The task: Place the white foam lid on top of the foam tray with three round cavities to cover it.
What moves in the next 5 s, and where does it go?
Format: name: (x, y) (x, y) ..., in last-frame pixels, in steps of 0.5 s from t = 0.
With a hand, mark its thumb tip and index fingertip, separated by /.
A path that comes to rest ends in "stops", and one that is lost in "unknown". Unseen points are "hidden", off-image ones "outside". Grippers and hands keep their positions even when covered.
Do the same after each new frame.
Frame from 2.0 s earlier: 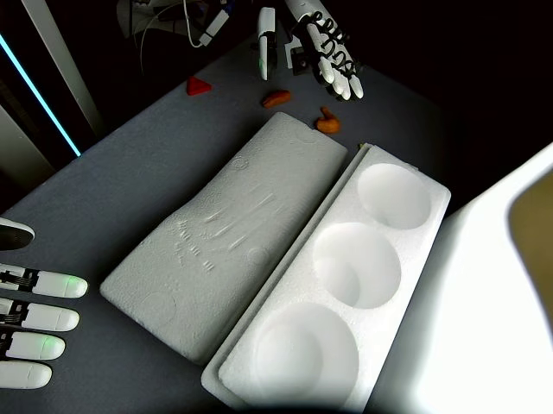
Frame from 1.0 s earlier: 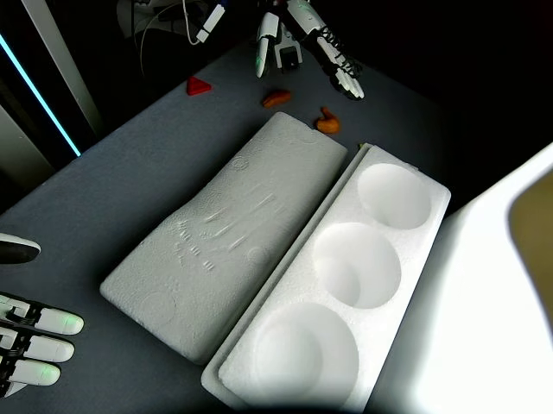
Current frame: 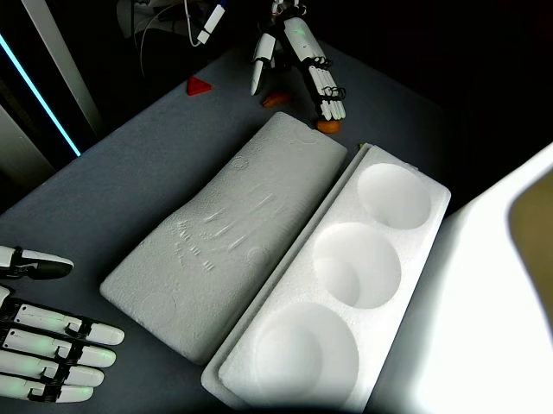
white foam lid: (226, 239) (226, 239) (226, 238) (227, 237) (224, 235) (220, 232) (203, 220) (197, 205) (224, 216) (267, 221) (318, 229)
left robot hand: (72, 267)/(123, 336) (86, 278)/(136, 346) (97, 274)/(146, 344) (109, 271)/(156, 343) (108, 267)/(153, 341) (97, 262)/(141, 338) (61, 248)/(101, 327) (39, 229)/(72, 315) (58, 240)/(90, 345) (96, 263)/(135, 382) (141, 292)/(187, 409)
right robot hand: (253, 94)/(328, 119) (255, 101)/(330, 125) (253, 103)/(328, 128) (252, 105)/(326, 132) (251, 102)/(324, 128) (250, 96)/(324, 121) (241, 78)/(318, 103) (247, 56)/(332, 67) (270, 58)/(364, 53) (299, 66)/(409, 42) (321, 73)/(438, 44)

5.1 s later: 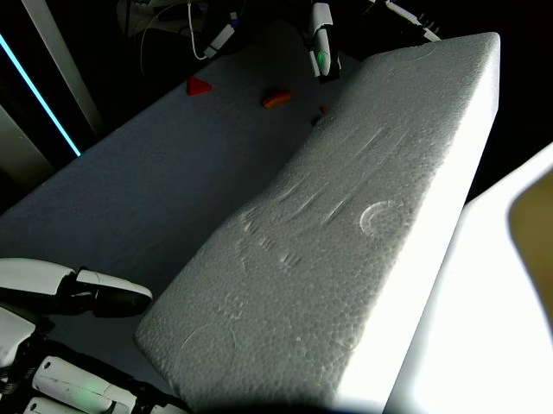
white foam lid: (329, 231) (334, 239) (337, 256) (340, 263) (348, 269) stops
left robot hand: (150, 298)/(198, 412) (159, 303)/(218, 412) (187, 327)/(238, 412) (191, 339)/(241, 412) (200, 343)/(245, 412) (200, 341)/(245, 412) (200, 339)/(245, 412) (201, 338)/(245, 412) (198, 339)/(245, 412) (196, 334)/(242, 412) (196, 340)/(242, 412)
right robot hand: (325, 74)/(442, 46) (328, 78)/(447, 53) (333, 105)/(442, 102) (347, 121)/(451, 122) (355, 130)/(459, 134) (348, 126)/(450, 130) (343, 126)/(438, 128) (343, 132)/(428, 128) stops

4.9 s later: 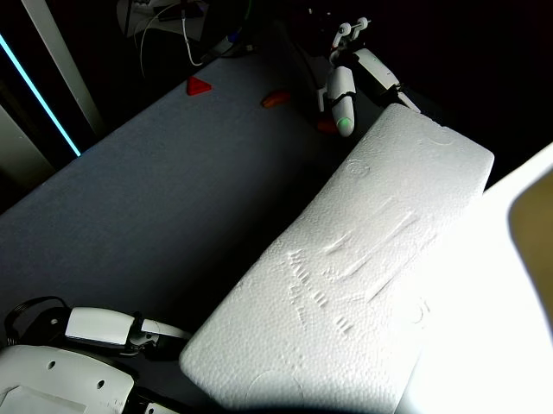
left robot hand: (196, 341)/(242, 412) (196, 338)/(243, 412) (190, 334)/(237, 412) (180, 341)/(228, 412) (166, 353)/(212, 412) (151, 362)/(193, 412) (148, 362)/(190, 412) (148, 361)/(189, 412) (149, 358)/(190, 412) (146, 347)/(195, 412) (128, 313)/(193, 390)
right robot hand: (346, 135)/(429, 129) (343, 136)/(425, 128) (337, 134)/(416, 125) (337, 130)/(416, 123) (341, 125)/(419, 120) (339, 117)/(427, 119) (332, 112)/(429, 116) (326, 114)/(422, 118) (323, 119)/(405, 115) (326, 111)/(414, 111) (320, 89)/(423, 94)

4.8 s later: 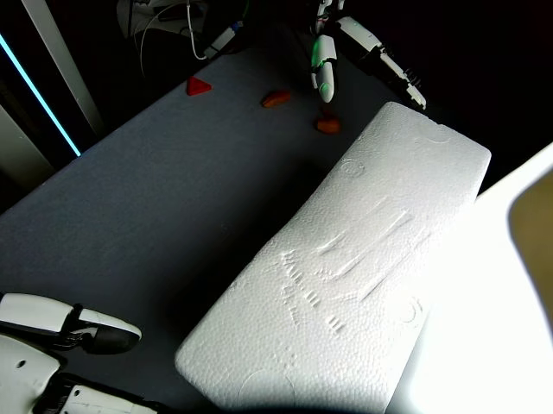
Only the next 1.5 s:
left robot hand: (140, 335)/(200, 412) (109, 281)/(182, 354) (92, 237)/(164, 272) (86, 210)/(158, 229)
right robot hand: (327, 101)/(424, 107) (310, 72)/(420, 75) (286, 54)/(385, 47) (255, 63)/(340, 74)

